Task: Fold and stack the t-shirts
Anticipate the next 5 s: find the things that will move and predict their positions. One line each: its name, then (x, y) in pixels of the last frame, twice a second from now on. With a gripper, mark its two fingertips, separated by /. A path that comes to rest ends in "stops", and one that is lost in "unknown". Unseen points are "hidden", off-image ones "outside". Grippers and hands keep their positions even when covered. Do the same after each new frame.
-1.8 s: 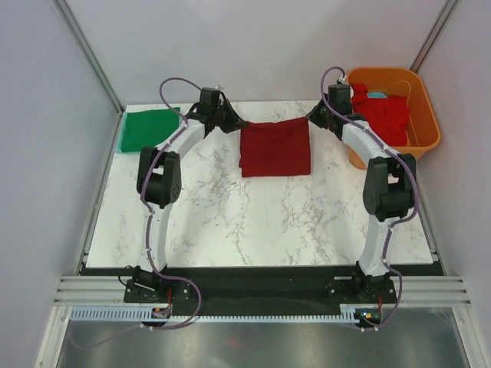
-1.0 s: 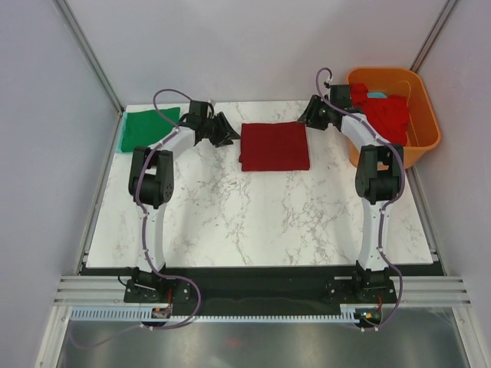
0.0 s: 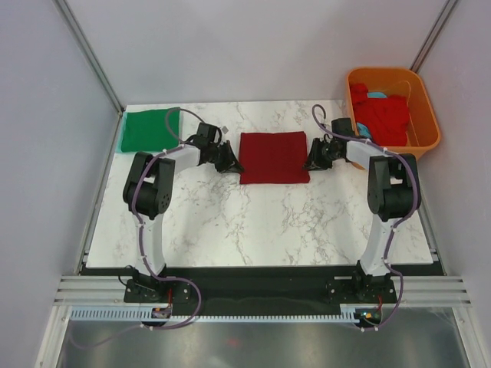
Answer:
dark red folded t-shirt: (274, 158) (269, 172) (267, 180) (267, 180) (266, 179) (266, 179) (266, 179) (261, 179) (252, 179) (227, 169) (195, 148)
robot's left gripper: (243, 171)/(243, 171) (230, 197)/(237, 193) (236, 160)/(243, 156) (236, 167)/(243, 163) (225, 167)/(236, 162) (229, 178)/(239, 174) (235, 172)/(241, 170) (233, 173)/(233, 173) (221, 171)/(221, 171) (205, 160)/(205, 160) (176, 121)/(176, 121)
robot's right gripper: (304, 168)/(306, 169) (302, 190)/(308, 191) (299, 153)/(303, 154) (296, 151)/(299, 152) (299, 144)/(306, 146) (286, 167)/(294, 167) (288, 166)/(296, 166) (289, 170)/(298, 170) stops

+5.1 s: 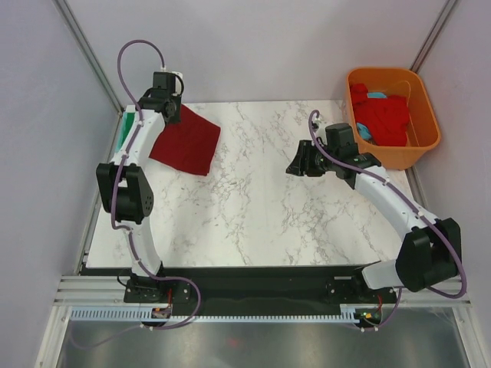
dark red folded t-shirt: (186, 141) (168, 130) (164, 126) (157, 123) (159, 131) (157, 131) (154, 132) stops
robot's left gripper: (170, 119)/(170, 119) (148, 110)/(148, 110) (144, 103)/(144, 103) (133, 102)/(133, 102) (117, 118)/(129, 116) (131, 133)/(142, 131) (124, 152)/(133, 147) (137, 147)/(147, 142) (208, 172)/(217, 174) (204, 171)/(222, 176) (205, 171)/(222, 177)
robot's right gripper: (287, 171)/(296, 170) (286, 169)/(295, 169) (286, 168)/(295, 168) (286, 169)/(295, 169) (287, 170)/(296, 170) (288, 170)/(297, 169) (288, 170)/(297, 170) (289, 169)/(309, 169) (303, 163)/(324, 162) (308, 167)/(329, 169) (311, 166)/(334, 168)

